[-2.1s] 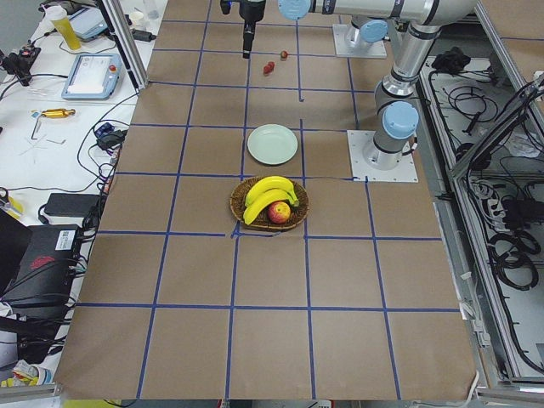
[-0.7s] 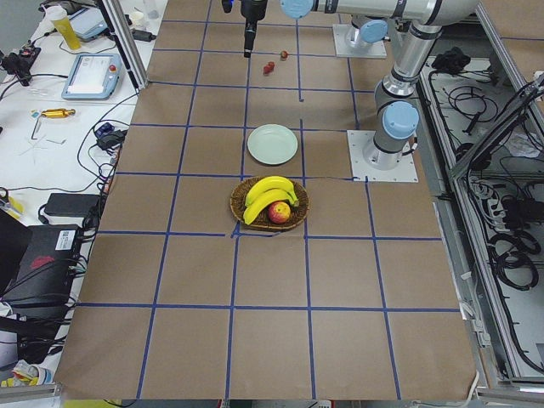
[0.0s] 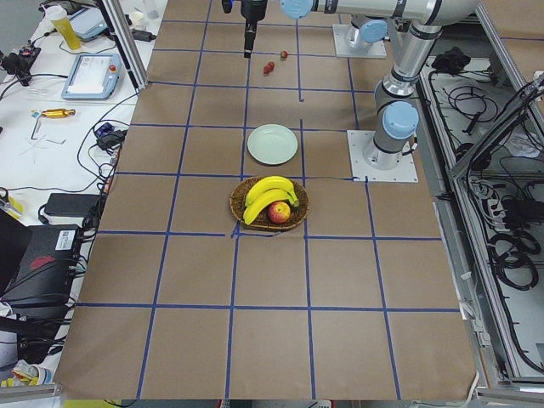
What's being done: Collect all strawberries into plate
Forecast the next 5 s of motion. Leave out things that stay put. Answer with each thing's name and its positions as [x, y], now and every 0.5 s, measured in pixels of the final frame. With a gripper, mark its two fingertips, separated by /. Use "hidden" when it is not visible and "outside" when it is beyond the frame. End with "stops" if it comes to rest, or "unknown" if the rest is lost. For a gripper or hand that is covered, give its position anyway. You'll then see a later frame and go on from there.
red strawberry: [284, 54] [284, 54] [284, 54] [284, 54] [284, 54] [284, 54] [284, 54] [280, 59] [271, 71] [265, 82] [266, 90]
robot's left gripper: [247, 59]/[249, 43] [250, 60]/[251, 44] [253, 63]/[254, 47] stops
robot's right gripper: outside outside [260, 16]/[260, 3] [270, 35]/[270, 22] [280, 50]/[279, 37] [286, 58]/[282, 47] [285, 59]/[283, 51] [277, 56]/[276, 52] [260, 64]/[261, 60] [265, 90]/[266, 85] [266, 95]/[268, 88]

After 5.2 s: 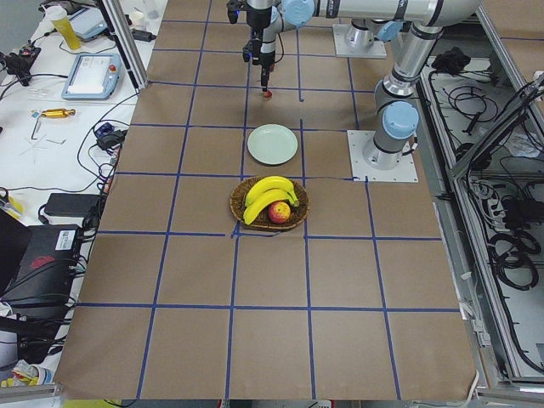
red strawberry: hidden [267, 70] [267, 70] [268, 70] [268, 70] [262, 68] [257, 70] [256, 86] [259, 96] [263, 103] [264, 103]
robot's right gripper: [264, 91]/[266, 82] [259, 69]/[261, 58] [263, 67]/[263, 57] [271, 73]/[267, 62] [269, 76]/[265, 66] [267, 74]/[266, 70] [255, 72]/[256, 68] [254, 90]/[256, 86] [260, 103]/[262, 99] [263, 102]/[267, 90] [259, 75]/[262, 63]

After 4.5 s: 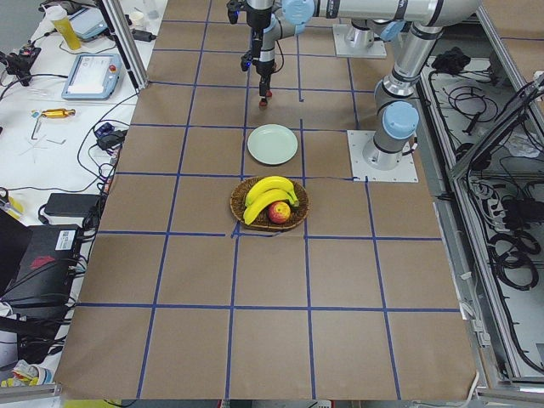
red strawberry: [273, 66] [273, 66] [273, 66] [273, 66] [275, 79] [276, 91] [278, 104] [278, 106] stops
robot's right gripper: [263, 101]/[266, 90] [259, 74]/[262, 62] [270, 66]/[271, 55] [273, 69]/[274, 61] [261, 65]/[262, 62] [260, 82]/[262, 79] [277, 106]/[279, 103] [278, 108]/[280, 103] [264, 70]/[268, 59] [252, 17]/[256, 6] outside

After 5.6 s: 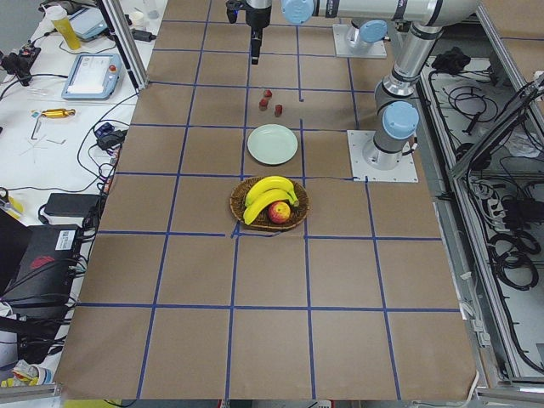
red strawberry: [279, 110] [279, 110] [279, 110] [279, 110] [279, 110] [279, 110] [278, 111] [275, 115] [272, 119] [271, 124] [273, 130]
robot's left gripper: [255, 66]/[256, 50] [255, 66]/[256, 50] [255, 66]/[256, 50] [256, 76]/[257, 61] [270, 98]/[271, 83] [276, 109]/[277, 95] [278, 115]/[279, 103] [276, 114]/[277, 109] [270, 119]/[271, 113] [273, 131]/[274, 124] [269, 126]/[269, 112]

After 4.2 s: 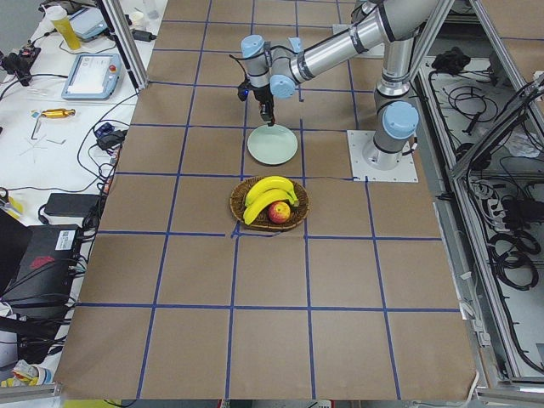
red strawberry: [264, 103] [264, 103] [264, 103] [264, 103] [264, 107] [265, 115] [267, 127] [262, 134] [257, 142] stops
red strawberry: [270, 122] [272, 127] [274, 132] [276, 138] stops
robot's left gripper: [271, 127]/[272, 122] [272, 131]/[274, 119] [264, 117]/[262, 102] [259, 112]/[258, 98] [264, 111]/[264, 105] [265, 122]/[266, 118] [269, 132]/[270, 127] [269, 128]/[271, 116] [263, 106]/[262, 92] [263, 101]/[263, 88] [263, 98]/[263, 93]

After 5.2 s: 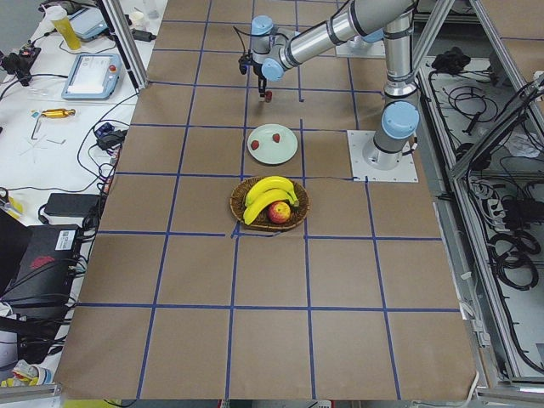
red strawberry: [268, 96] [268, 96] [268, 96] [268, 96] [268, 97] [269, 96] [267, 100] [265, 110] [266, 121] [267, 132] [268, 138]
robot's left gripper: [262, 98]/[262, 96] [263, 116]/[263, 115] [264, 116]/[264, 115] [263, 101]/[262, 92] [268, 100]/[268, 87] [270, 100]/[270, 94] [266, 101]/[266, 95] [269, 122]/[270, 116] [273, 136]/[275, 128] [260, 115]/[263, 99] [253, 74]/[256, 57]

